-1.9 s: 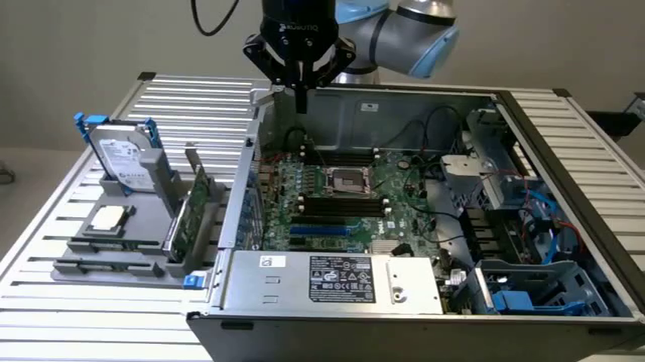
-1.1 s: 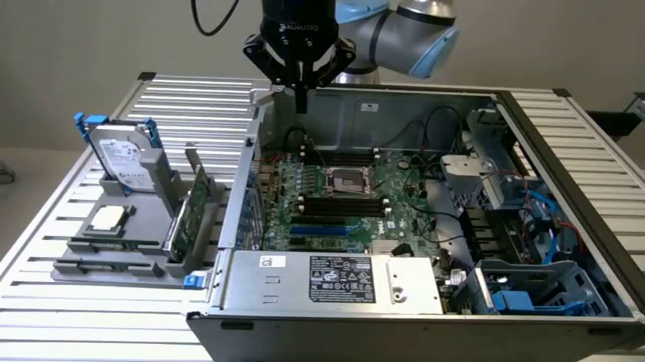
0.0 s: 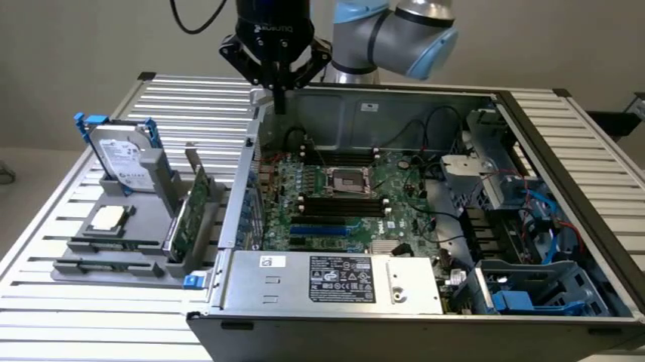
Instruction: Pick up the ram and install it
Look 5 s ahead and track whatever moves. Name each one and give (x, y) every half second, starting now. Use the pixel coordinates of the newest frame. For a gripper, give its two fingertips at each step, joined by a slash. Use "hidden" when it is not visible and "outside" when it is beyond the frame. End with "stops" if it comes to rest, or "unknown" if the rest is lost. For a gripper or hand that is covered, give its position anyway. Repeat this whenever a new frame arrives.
gripper: (281, 108)/(281, 108) (263, 109)/(263, 109) (245, 110)/(245, 110) (228, 112)/(228, 112) (211, 114)/(211, 114) (193, 116)/(193, 116) (174, 120)/(174, 120) (155, 125)/(154, 125) (136, 132)/(136, 132) (121, 140)/(120, 140) (110, 149)/(109, 149)

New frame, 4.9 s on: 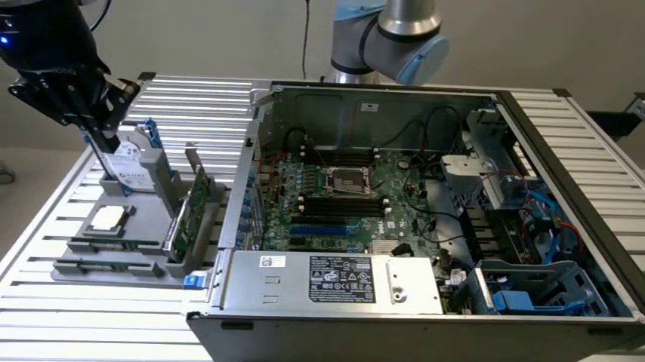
gripper: (112, 147)/(111, 147) (104, 155)/(103, 155) (102, 159)/(101, 158) (102, 160)/(102, 160) (101, 162)/(100, 162) (95, 163)/(94, 163) stops

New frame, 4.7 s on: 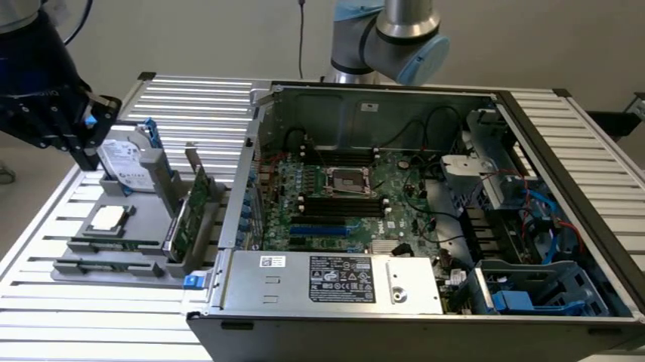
gripper: (92, 165)/(91, 165) (92, 167)/(91, 167) (92, 168)/(92, 168) (92, 170)/(91, 170) (92, 171)/(91, 171) (92, 172)/(91, 172) (92, 173)/(91, 174) stops

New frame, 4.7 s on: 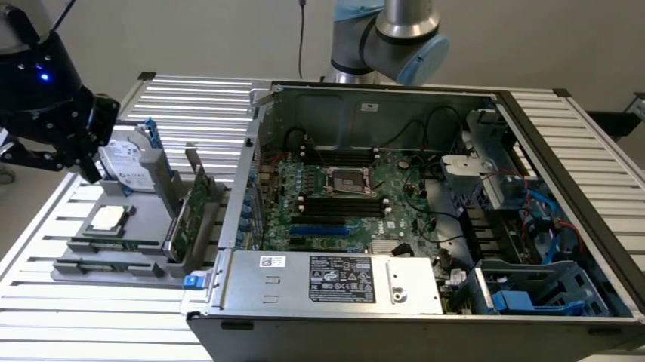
gripper: (92, 177)/(92, 178) (92, 178)/(92, 179) (92, 179)/(91, 179) (92, 179)/(91, 180) (92, 180)/(91, 180) (92, 180)/(91, 181) (91, 179)/(88, 183) (91, 182)/(81, 196) (87, 196)/(75, 213) (87, 206)/(75, 223) (90, 211)/(79, 228)

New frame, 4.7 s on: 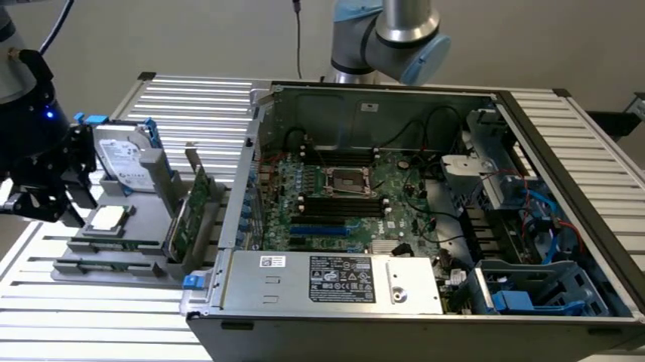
gripper: (88, 208)/(77, 225) (90, 212)/(80, 230) (92, 217)/(82, 234) (93, 221)/(84, 238) (94, 226)/(85, 243) (96, 232)/(86, 249) (98, 237)/(89, 254) (100, 242)/(91, 259) (103, 246)/(94, 263) (107, 250)/(99, 267) (111, 253)/(103, 270)

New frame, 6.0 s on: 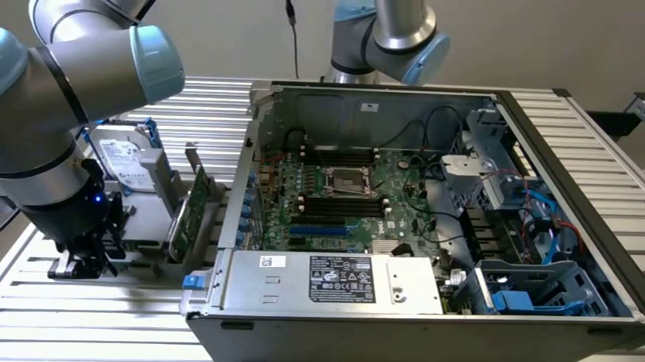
green RAM stick: (106, 266) (106, 266) (106, 266) (106, 267) (106, 267) (105, 267) (104, 264) (98, 255) (93, 246) (97, 237) (101, 232)
gripper: (116, 259)/(109, 276) (114, 260)/(107, 277) (114, 263)/(108, 274) (112, 266)/(110, 271) (111, 267)/(110, 270) (111, 267)/(110, 270) (109, 264)/(108, 266) (102, 256)/(101, 258) (96, 247)/(94, 250) (98, 238)/(97, 240) (107, 227)/(105, 230)

